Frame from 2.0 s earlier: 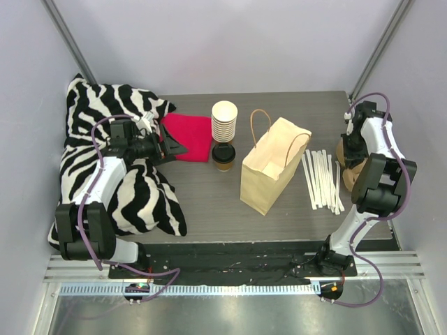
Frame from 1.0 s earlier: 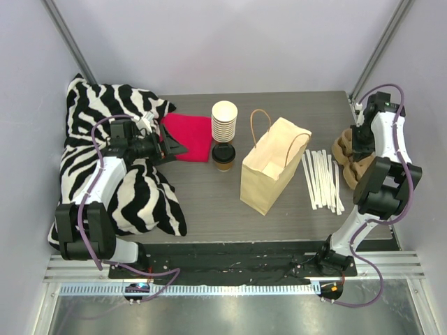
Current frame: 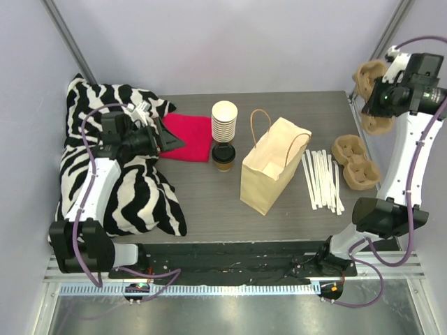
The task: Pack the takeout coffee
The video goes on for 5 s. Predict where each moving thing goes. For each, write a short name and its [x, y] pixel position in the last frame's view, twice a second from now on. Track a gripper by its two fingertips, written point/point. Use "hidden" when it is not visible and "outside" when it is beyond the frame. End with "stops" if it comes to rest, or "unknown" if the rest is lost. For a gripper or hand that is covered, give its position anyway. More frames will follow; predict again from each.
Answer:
brown pulp cup carrier: [372, 98] [322, 48] [236, 61] [189, 92] [189, 93] [182, 99] stops
brown pulp cup carrier: [374, 96] [324, 47] [239, 60] [191, 91] [191, 92] [185, 98] stops
robot's left gripper: [174, 148]/[185, 143] [166, 137]/[179, 137] [152, 126]/[166, 132] [149, 117]/[163, 124] [160, 115]/[166, 118] [175, 115]/[180, 116] [181, 119]/[184, 120] [181, 118]/[184, 118] [182, 117]/[184, 117] [184, 117]/[186, 117] [186, 118]/[186, 118]
robot's right gripper: [365, 110]/[365, 110] [315, 67]/[315, 67] [231, 97]/[231, 97] [200, 113]/[200, 113] [199, 114]/[199, 114] [190, 120]/[190, 120] [188, 120]/[188, 120] [187, 122]/[187, 122] stops

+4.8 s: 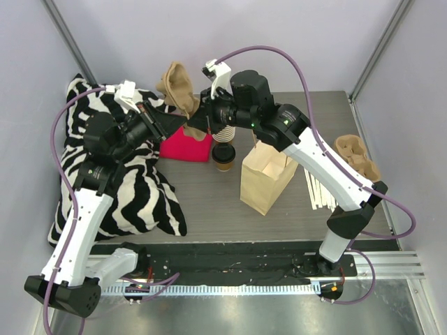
brown pulp cup carrier: [181, 101] [181, 103] [173, 107] [166, 111] [186, 151] [197, 189] [202, 188] stops
brown pulp cup carrier: [183, 100] [184, 102] [183, 104] [184, 94] [247, 60] [338, 56] [358, 149] [357, 157] [357, 161] stops
robot's left gripper: [185, 118]/[187, 118] [186, 118]/[186, 118] [178, 121]/[178, 121] [172, 123]/[172, 123] [174, 125]/[174, 125] [176, 129]/[176, 129] [181, 138]/[188, 136] [174, 145]/[187, 139] [174, 148]/[186, 141] [171, 160]/[188, 155] [170, 167]/[188, 166]
robot's right gripper: [188, 124]/[188, 124] [189, 125]/[189, 125] [189, 124]/[189, 124] [193, 116]/[193, 116] [240, 75]/[240, 75] [341, 74]/[341, 74] [366, 137]/[366, 137] [358, 153]/[358, 153] [358, 160]/[358, 160] [349, 161]/[363, 160] [335, 146]/[355, 146]

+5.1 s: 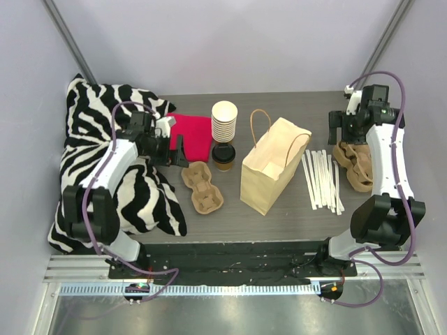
brown pulp cup carrier: [202, 188] [202, 188] [204, 186] [209, 184] [202, 179] [195, 149] [206, 109] [251, 114] [259, 149] [258, 186] [249, 205]
paper bag with handles: [272, 166] [272, 166] [272, 166] [272, 166] [272, 166] [272, 165] [269, 164] [265, 170] [262, 179] [259, 192] [252, 200]
robot's left gripper: [171, 165]/[188, 165] [182, 166]/[193, 168] [187, 167]/[194, 168] [191, 168]/[191, 168] [180, 162]/[180, 162] [167, 135]/[167, 135] [168, 76]/[168, 76] [236, 96]/[236, 96] [248, 125]/[248, 125] [258, 168]/[258, 168] [253, 189]/[253, 189]
robot's right gripper: [330, 143]/[354, 143] [324, 119]/[349, 119] [316, 117]/[339, 117] [311, 109]/[330, 109] [287, 128]/[302, 120] [297, 132]/[297, 132] [294, 132]/[294, 132] [289, 137]/[289, 137] [284, 149]/[284, 149] [271, 158]/[271, 158] [269, 165]/[269, 165]

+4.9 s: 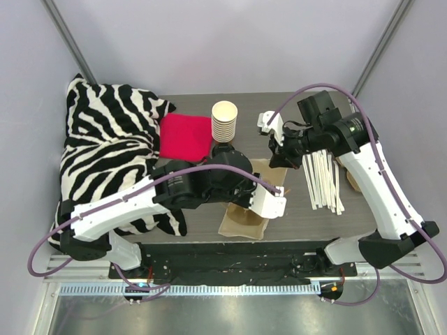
brown pulp cup carrier: [250, 204] [247, 213] [245, 212] [245, 214] [244, 216] [249, 215] [255, 211] [262, 202] [266, 197] [273, 202] [275, 204]
paper bag with handles: [252, 199] [250, 205] [246, 207] [245, 207] [247, 208] [252, 208] [257, 205] [265, 191] [269, 184] [276, 190] [279, 193]
robot's left gripper: [254, 185]/[254, 185] [252, 197]/[252, 197] [250, 195]/[250, 195] [251, 200]/[251, 200] [260, 177]/[260, 195] [255, 165]/[256, 193] [209, 99]/[229, 124] [197, 134]/[220, 143] [211, 143]/[231, 150] [215, 144]/[233, 150] [215, 145]/[232, 151]
robot's right gripper: [269, 165]/[269, 165] [265, 171]/[265, 171] [265, 174]/[265, 174] [264, 176]/[264, 176] [263, 176]/[263, 176] [265, 181]/[265, 181] [280, 177]/[280, 177] [297, 172]/[297, 172] [308, 168]/[308, 168] stops

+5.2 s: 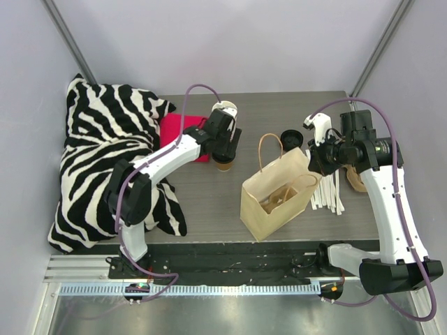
brown coffee cup with black lid: [223, 156] [224, 158] [225, 157] [226, 156] [226, 156] [226, 156] [227, 156] [220, 162] [208, 184] [204, 190] [203, 189]
robot's left gripper: [215, 146]/[233, 152] [217, 146]/[235, 152] [218, 147]/[237, 153] [219, 147]/[238, 154] [219, 147]/[238, 154] [219, 149]/[238, 156] [220, 149]/[237, 156] [211, 151]/[227, 160] [200, 179]/[212, 191] [200, 179]/[211, 193] [199, 179]/[209, 194]
robot's right gripper: [310, 167]/[310, 167] [309, 168]/[309, 168] [309, 168]/[309, 168] [309, 169]/[309, 169] [308, 168]/[308, 168] [307, 168]/[307, 168] [307, 168]/[307, 168] [302, 167]/[302, 167] stops

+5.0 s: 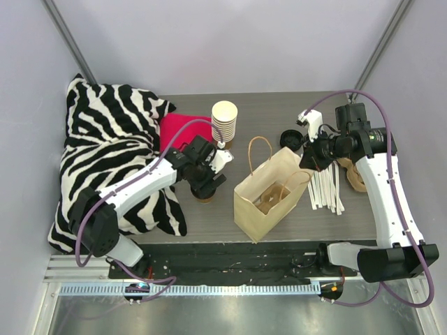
brown pulp cup carrier: [268, 204] [268, 204] [268, 204] [268, 204] [268, 204] [268, 204] [268, 204] [268, 204] [265, 208] [257, 212] [251, 215]
paper bag with handles: [271, 195] [271, 195] [271, 195] [271, 195] [271, 195] [271, 195] [271, 195] [271, 195] [267, 199] [260, 205] [256, 209]
brown coffee cup with black lid: [203, 189] [203, 189] [203, 189] [202, 190] [200, 187] [204, 172] [218, 161] [251, 158] [262, 169] [259, 187] [253, 204]
robot's left gripper: [199, 179]/[209, 194] [199, 179]/[209, 194] [199, 179]/[209, 193] [199, 179]/[209, 194] [195, 175]/[206, 190] [190, 163]/[202, 178] [196, 145]/[207, 163] [236, 142]/[241, 167] [260, 156]/[260, 182] [260, 175]/[255, 198] [262, 192]/[252, 213]
robot's right gripper: [300, 165]/[300, 165] [300, 164]/[300, 164] [300, 164]/[300, 164] [300, 164]/[300, 164] [293, 169]/[305, 156] [289, 156]/[301, 136] [279, 160]/[289, 140] [287, 156]/[293, 149] [283, 157]/[283, 157] [281, 168]/[281, 168] [274, 172]/[283, 155]

